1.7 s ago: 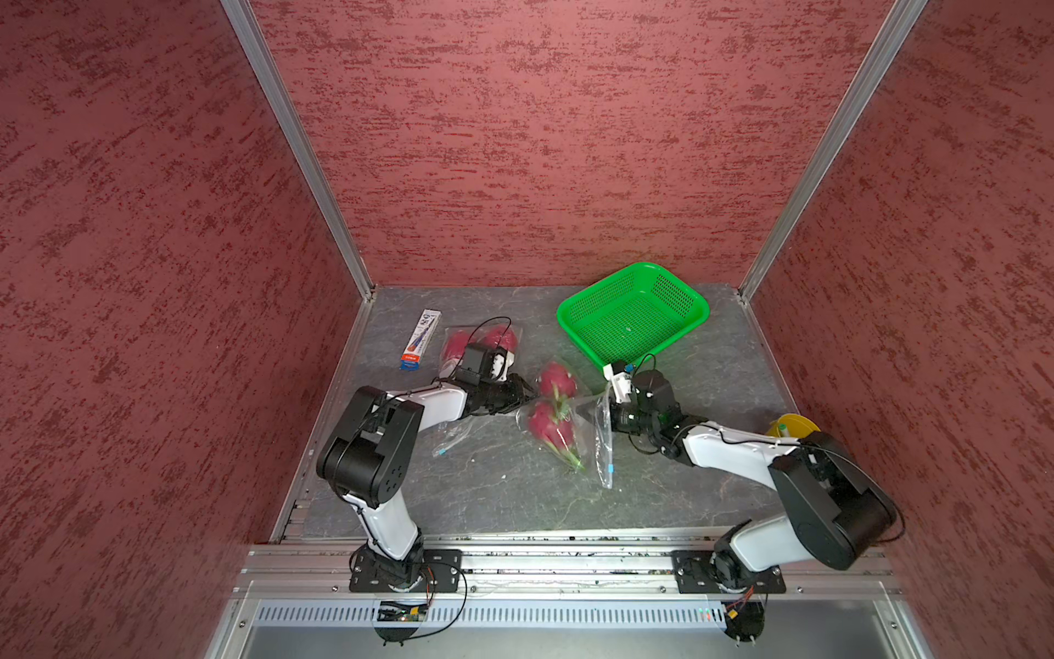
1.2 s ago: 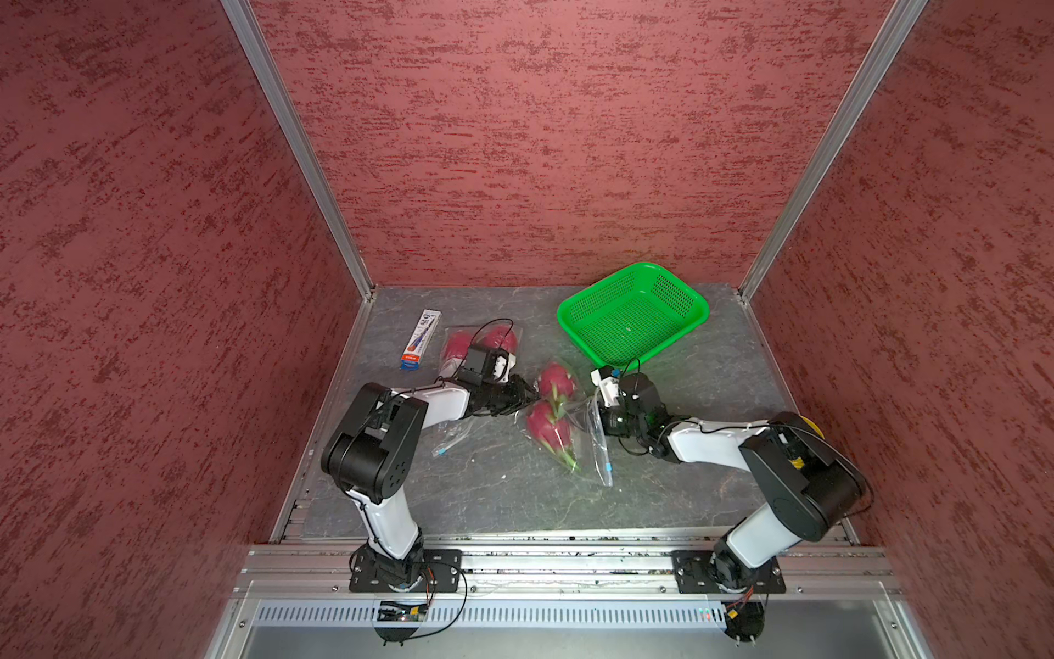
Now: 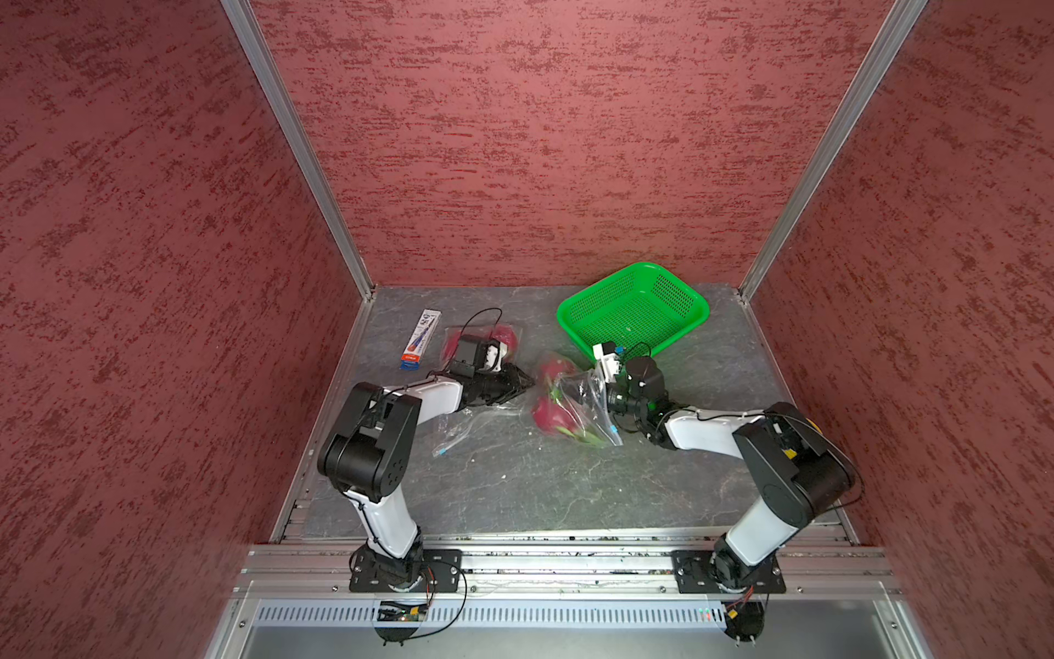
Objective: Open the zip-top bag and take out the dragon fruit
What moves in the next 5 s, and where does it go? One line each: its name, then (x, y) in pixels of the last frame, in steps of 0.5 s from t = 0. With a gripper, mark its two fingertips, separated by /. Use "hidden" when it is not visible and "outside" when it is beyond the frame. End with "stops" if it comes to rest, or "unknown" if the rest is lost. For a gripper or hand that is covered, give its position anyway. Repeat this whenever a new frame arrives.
clear zip-top bag: (573, 405) (573, 407) (574, 408) (577, 405) (579, 403) (577, 402) (563, 398) (553, 391) (555, 386) stops
pink dragon fruit: (560, 376) (561, 376) (562, 375) (563, 374) (567, 374) (569, 375) (570, 378) (581, 374) (603, 373) (627, 372) (648, 347)
pink dragon fruit: (558, 418) (558, 420) (558, 422) (559, 422) (561, 422) (560, 422) (553, 416) (548, 405) (548, 400) stops
robot's left gripper: (526, 388)/(535, 382) (548, 376)/(557, 372) (549, 383)/(557, 378) (515, 373)/(527, 362) (527, 376)/(540, 363) (543, 370)/(544, 370) (514, 361)/(514, 361) (501, 363)/(502, 363) stops
robot's right gripper: (557, 383)/(569, 389) (557, 390)/(568, 398) (555, 392)/(561, 398) (558, 391)/(559, 391) (569, 393)/(570, 393) (570, 394)/(571, 395) (576, 398)/(577, 398) (585, 399)/(585, 399) (607, 394)/(608, 394) (628, 402)/(629, 402) (647, 377)/(647, 377)

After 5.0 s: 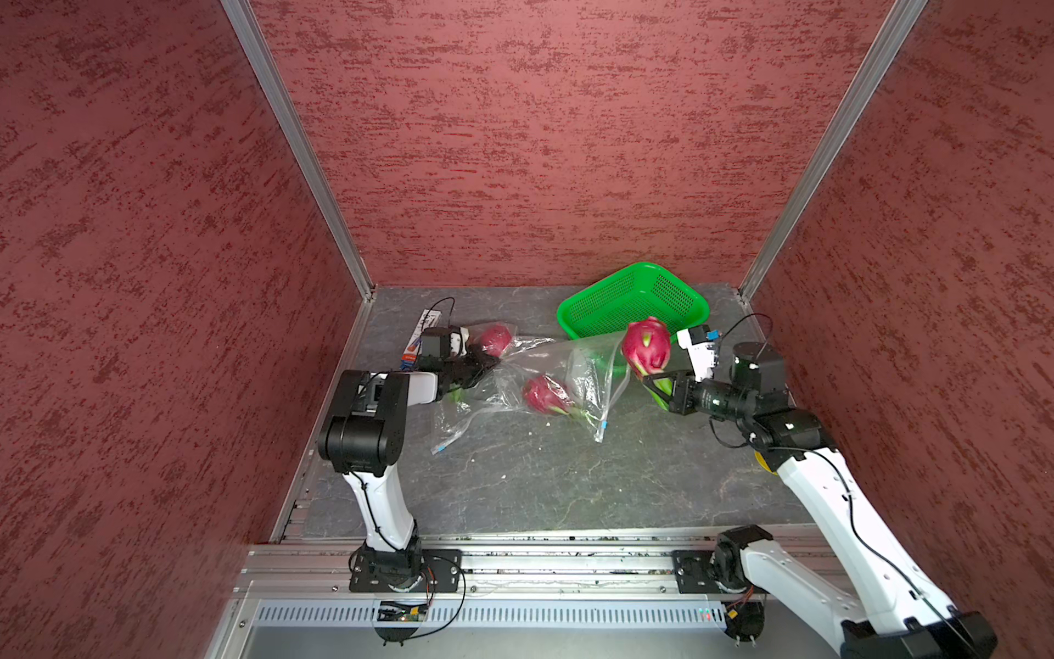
clear zip-top bag: (558, 381) (568, 383) (575, 386) stops
pink dragon fruit: (647, 349) (652, 317) (653, 294) (644, 296) (646, 301) stops
robot's left gripper: (499, 360)/(499, 360) (490, 354)/(498, 345) (461, 362)/(482, 340) (471, 383)/(492, 362) (493, 396)/(520, 381) (507, 403)/(533, 387) (502, 394)/(525, 375) (505, 387)/(527, 368) stops
robot's right gripper: (645, 380)/(646, 380) (656, 336)/(657, 336) (643, 314)/(644, 314) (635, 309)/(639, 311) (641, 300)/(657, 308) (663, 330)/(677, 335) (651, 393)/(660, 396) (619, 409)/(624, 410) (609, 411)/(614, 411) (608, 414)/(614, 414) (604, 402)/(612, 402)

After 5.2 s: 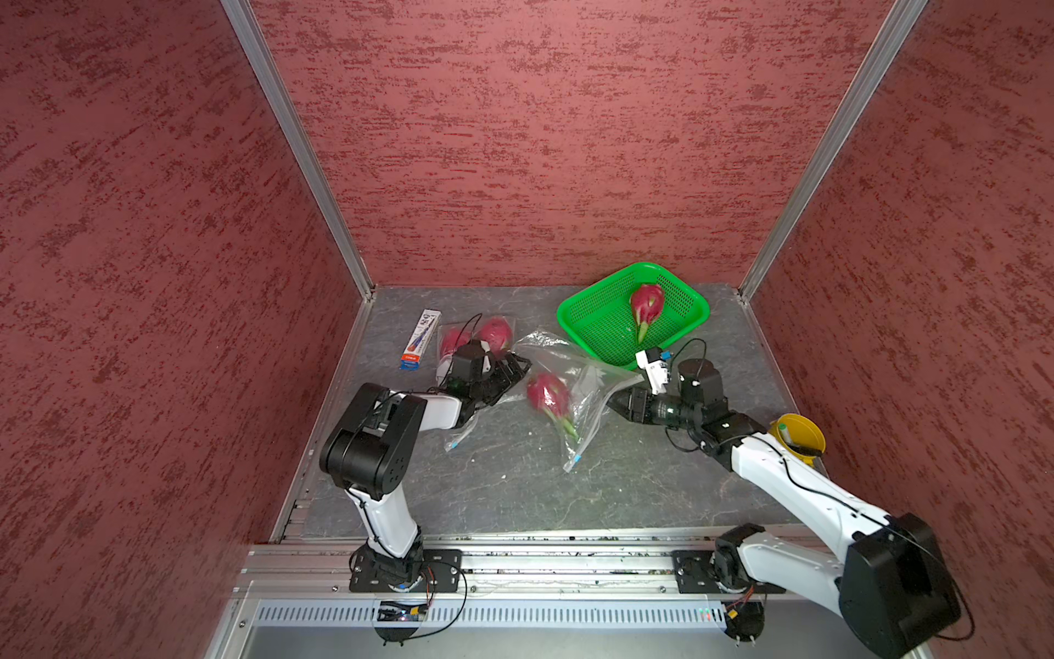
clear zip-top bag: (573, 392) (571, 392) (555, 395) (553, 395) (550, 395) (550, 395) (548, 372) (557, 358) (552, 362) (540, 349) (516, 327)
pink dragon fruit: (550, 395) (550, 395) (552, 394) (553, 394) (552, 389) (553, 382) (555, 369) (565, 354) (565, 361) (569, 366) (577, 372)
robot's left gripper: (509, 383)/(530, 363) (510, 385)/(531, 365) (509, 384)/(529, 364) (512, 386)/(532, 367) (516, 385)/(534, 366) (517, 385)/(535, 366) (505, 367)/(524, 348) (484, 353)/(500, 335) (511, 341)/(521, 331) (496, 323)/(496, 323) (465, 299)/(465, 299)
robot's right gripper: (602, 400)/(610, 401) (590, 399)/(591, 400) (568, 407)/(573, 407) (562, 423)/(571, 423) (553, 412)/(568, 409) (554, 409)/(565, 408) (559, 396)/(562, 396) (570, 382)/(573, 380) (570, 387)/(573, 386) (573, 394)/(576, 392) (580, 402)/(583, 401)

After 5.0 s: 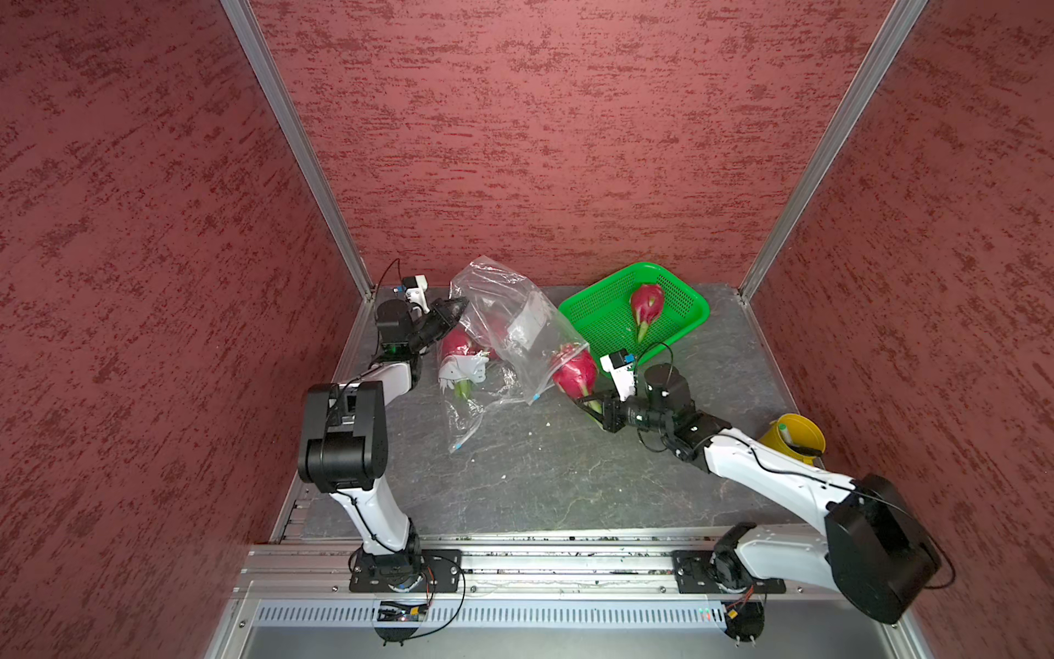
clear zip-top bag: (516, 326) (516, 335) (518, 351) (524, 362) (524, 363) (521, 346) (517, 324) (514, 305) stops
pink dragon fruit: (575, 372) (604, 357) (613, 316) stops
robot's left gripper: (467, 300)/(467, 299) (459, 313)/(459, 313) (458, 331)/(458, 331) (469, 346)/(469, 346) (468, 350)/(468, 350) (449, 306)/(449, 306) (457, 276)/(457, 276) (447, 306)/(466, 287) (432, 330)/(456, 311) (444, 421)/(467, 400) (462, 411)/(462, 410)
robot's right gripper: (579, 401)/(582, 400) (608, 387)/(611, 386) (623, 333)/(626, 333) (616, 325)/(620, 325) (611, 331)/(625, 334) (619, 300)/(642, 304) (626, 335)/(644, 340) (624, 331)/(653, 337) (615, 331)/(640, 331) (608, 363)/(631, 360) (585, 381)/(611, 375)

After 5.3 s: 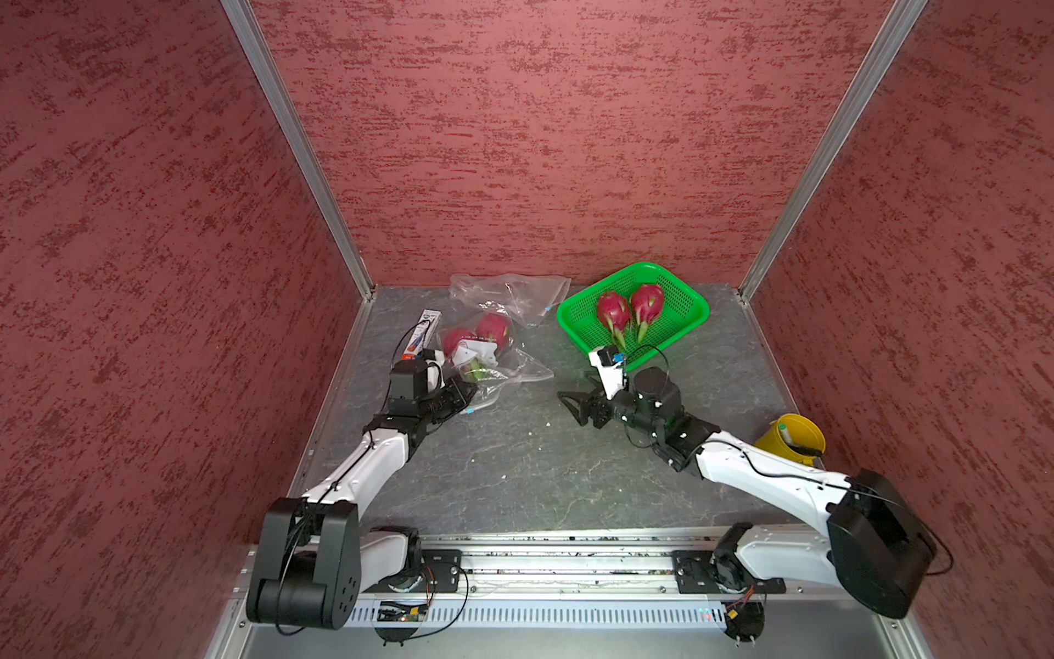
clear zip-top bag: (489, 358) (499, 354) (501, 353) (502, 353) (502, 353) (501, 353) (500, 356) (498, 365) (520, 387) (533, 389) (537, 387)
pink dragon fruit: (461, 346) (471, 348) (471, 349) (471, 349) (471, 349) (471, 349) (474, 358) (482, 380) (510, 413) stops
pink dragon fruit: (494, 333) (496, 336) (496, 338) (496, 339) (496, 339) (496, 339) (496, 348) (498, 370) (523, 399) (542, 403) (548, 401)
robot's left gripper: (477, 388)/(477, 387) (491, 370)/(491, 369) (497, 374)/(497, 373) (499, 373)/(499, 373) (498, 372)/(498, 372) (498, 372)/(499, 372) (482, 367)/(495, 355) (468, 344)/(486, 332) (483, 325)/(496, 328) (509, 326)/(516, 334) (518, 333)/(521, 337)
robot's right gripper: (559, 394)/(583, 377) (516, 401)/(535, 375) (501, 404)/(513, 383) (498, 395)/(507, 379) (499, 398)/(509, 383) (503, 388)/(504, 386) (503, 385)/(503, 385) (517, 356)/(518, 356) (536, 344)/(536, 343) (542, 353)/(543, 352) (546, 353)/(546, 352)

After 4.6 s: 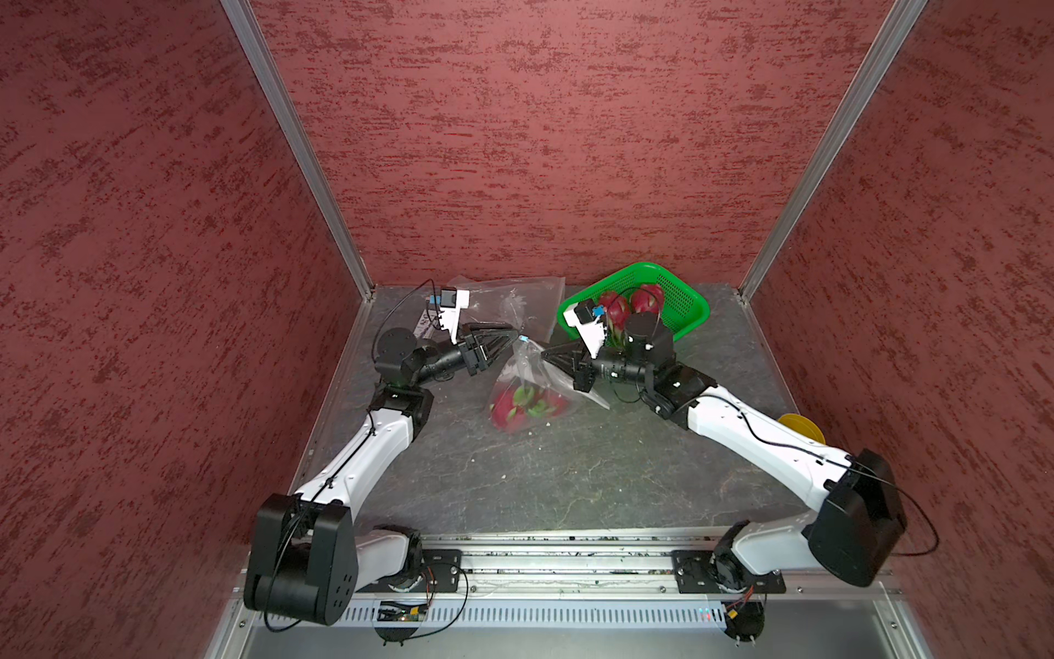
pink dragon fruit: (511, 409) (512, 410) (512, 410) (512, 410) (512, 410) (512, 410) (512, 410) (511, 407) (506, 397) (506, 388) (506, 387)
robot's left gripper: (512, 328)/(517, 333) (520, 336)/(520, 336) (523, 338)/(523, 338) (531, 337)/(531, 337) (532, 337)/(532, 337) (530, 336)/(530, 336) (529, 334)/(529, 334) (523, 334)/(523, 334) (503, 322)/(503, 322) (485, 315)/(485, 315) (484, 315)/(484, 315)
robot's right gripper: (544, 353)/(544, 353) (546, 352)/(546, 352) (543, 352)/(552, 341) (534, 335)/(540, 325) (532, 335)/(537, 327) (533, 338)/(539, 329) (535, 336)/(536, 335) (539, 340)/(539, 339) (552, 350)/(553, 350) (571, 373)/(572, 373) (587, 382)/(587, 382)

